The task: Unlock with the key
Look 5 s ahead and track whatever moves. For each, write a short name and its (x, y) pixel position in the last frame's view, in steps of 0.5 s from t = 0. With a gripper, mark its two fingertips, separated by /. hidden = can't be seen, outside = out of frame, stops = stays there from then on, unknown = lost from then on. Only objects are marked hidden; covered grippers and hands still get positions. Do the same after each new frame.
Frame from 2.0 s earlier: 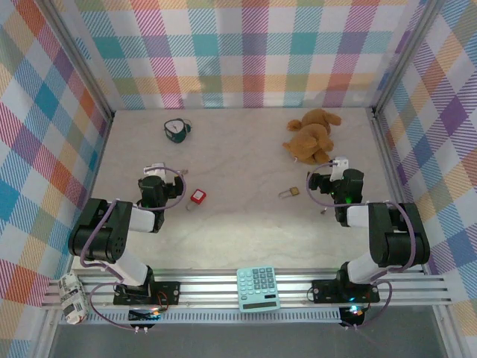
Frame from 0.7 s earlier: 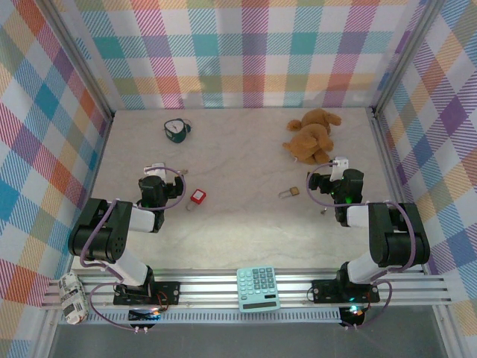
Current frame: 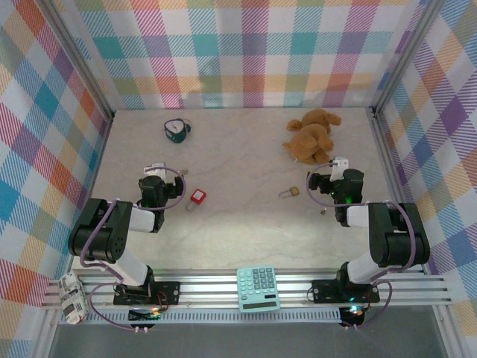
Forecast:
small silver key: (181, 172) (181, 172) (181, 172) (181, 172) (181, 172) (181, 172) (197, 177) (214, 182) (227, 186) hidden hidden
robot's left gripper: (152, 177)/(177, 175) (152, 177)/(177, 175) (152, 178)/(177, 175) (119, 131)/(146, 118) (138, 154)/(155, 141) (172, 168)/(184, 161) (184, 169)/(192, 165) (197, 173)/(203, 170) (243, 184)/(249, 182) (222, 170)/(235, 167) (159, 205)/(180, 195)
robot's right gripper: (312, 171)/(336, 170) (312, 171)/(336, 170) (312, 171)/(336, 170) (317, 124)/(344, 130) (301, 174)/(320, 185) (289, 176)/(308, 183) (286, 177)/(305, 184) (287, 178)/(306, 185) (292, 179)/(312, 185) (281, 185)/(299, 189) (236, 184)/(248, 185)

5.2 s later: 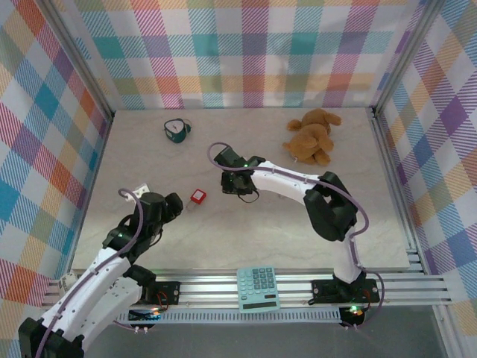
robot's left gripper: (154, 210)/(174, 198) (158, 212)/(177, 201) (158, 213)/(178, 202) (159, 214)/(178, 202) (159, 214)/(179, 202) (159, 214)/(179, 202) (160, 213)/(179, 202) (174, 202)/(192, 197) (209, 198)/(223, 203) (247, 186)/(259, 201) (255, 185)/(263, 195)
robot's right gripper: (229, 187)/(236, 187) (222, 186)/(231, 187) (224, 185)/(232, 186) (225, 186)/(230, 186) (224, 187)/(229, 188) (225, 187)/(227, 187) (228, 186)/(229, 186) (232, 175)/(232, 175) (251, 170)/(252, 170) (263, 178)/(264, 178) (261, 182)/(261, 182)

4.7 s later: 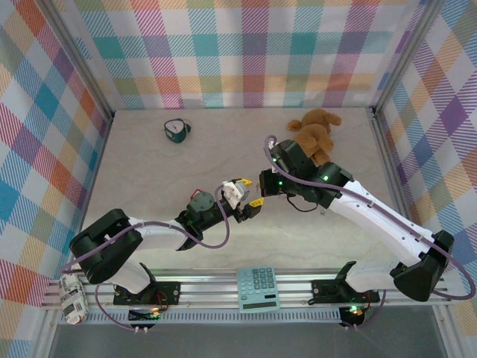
small silver key: (258, 186) (258, 187) (257, 188) (258, 187) (259, 193) (252, 186) (251, 191) (252, 196) (253, 196) (254, 195) (255, 192)
robot's left gripper: (253, 184)/(263, 199) (257, 186)/(263, 195) (259, 190)/(261, 193) (261, 192)/(261, 192) (261, 197)/(261, 198) (253, 190)/(253, 191) (252, 201)/(252, 201) (254, 204)/(254, 204) (255, 202)/(255, 202) (256, 202)/(256, 202) (254, 197)/(255, 200)
robot's right gripper: (263, 180)/(263, 180) (260, 184)/(261, 184) (260, 184)/(260, 184) (263, 182)/(264, 182) (270, 180)/(270, 180) (272, 188)/(286, 186) (258, 193)/(264, 186) (254, 194)/(258, 188) (253, 190)/(254, 188) (253, 192)/(253, 191) (254, 188)/(255, 187)

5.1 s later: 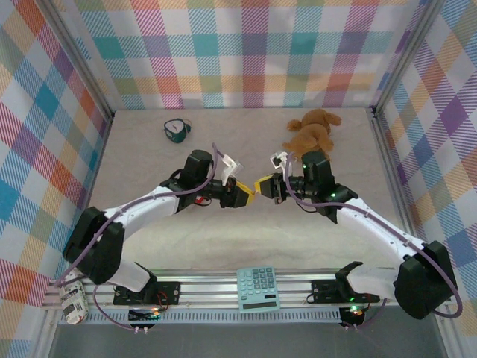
red padlock: (196, 199) (196, 199) (196, 199) (196, 199) (196, 199) (196, 199) (196, 199) (195, 199) (197, 200) (220, 196) hidden
robot's left gripper: (251, 194)/(254, 198) (202, 162)/(213, 164) (188, 179)/(206, 181) (190, 194)/(207, 199) (189, 199)/(203, 203) (191, 200)/(203, 203) (190, 200)/(201, 202) (190, 200)/(202, 202) (194, 201)/(202, 203) (214, 194)/(222, 198) (237, 201)/(245, 207)
robot's right gripper: (255, 185)/(256, 184) (260, 180)/(261, 179) (262, 179)/(263, 178) (262, 180)/(263, 180) (262, 181)/(263, 181) (262, 182)/(263, 182) (261, 184)/(262, 183) (261, 184)/(262, 183) (261, 184)/(262, 183) (264, 183)/(265, 182) (265, 182)/(266, 181)

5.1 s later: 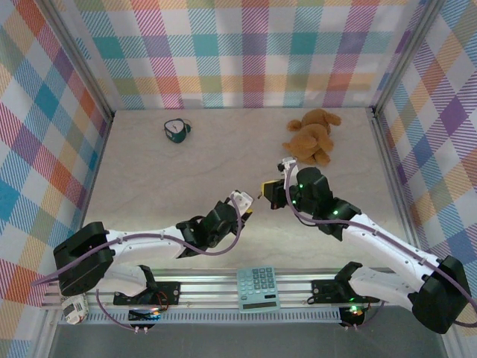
small silver key: (261, 195) (261, 192) (256, 191) (253, 192) (250, 192) (248, 192) (247, 192) (247, 194) (247, 195) (249, 194) (255, 190)
robot's left gripper: (239, 200)/(247, 207) (241, 200)/(249, 206) (242, 200)/(249, 206) (241, 201)/(248, 208) (240, 200)/(248, 206) (236, 199)/(244, 205) (235, 199)/(243, 205) (232, 199)/(240, 205) (232, 198)/(241, 204) (235, 199)/(243, 205) (229, 190)/(237, 196)
robot's right gripper: (264, 185)/(265, 184) (263, 183)/(264, 183) (258, 183)/(258, 183) (255, 185)/(255, 185) (252, 184)/(252, 183) (248, 184)/(248, 183) (246, 184)/(246, 184) (243, 186)/(243, 185) (240, 189)/(241, 189) (248, 192)/(251, 190) (261, 187)/(268, 184)

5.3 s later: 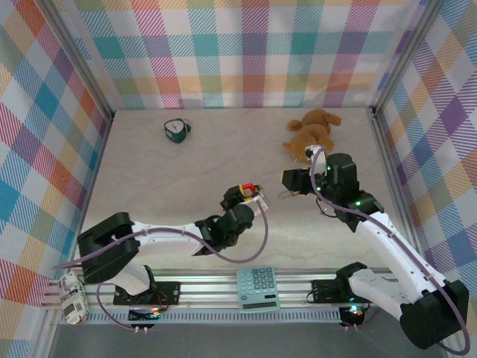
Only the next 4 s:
small silver key: (259, 187) (270, 208) (268, 209) stops
red padlock: (245, 188) (255, 204) (252, 204) stops
robot's left gripper: (241, 187)/(246, 194) (254, 200)/(255, 206) (252, 202)/(252, 207) stops
robot's right gripper: (281, 174)/(291, 172) (273, 189)/(278, 188) (266, 202)/(271, 201) (267, 205)/(273, 203) (268, 204)/(275, 202) (264, 209)/(271, 207) (266, 207)/(273, 205) stops

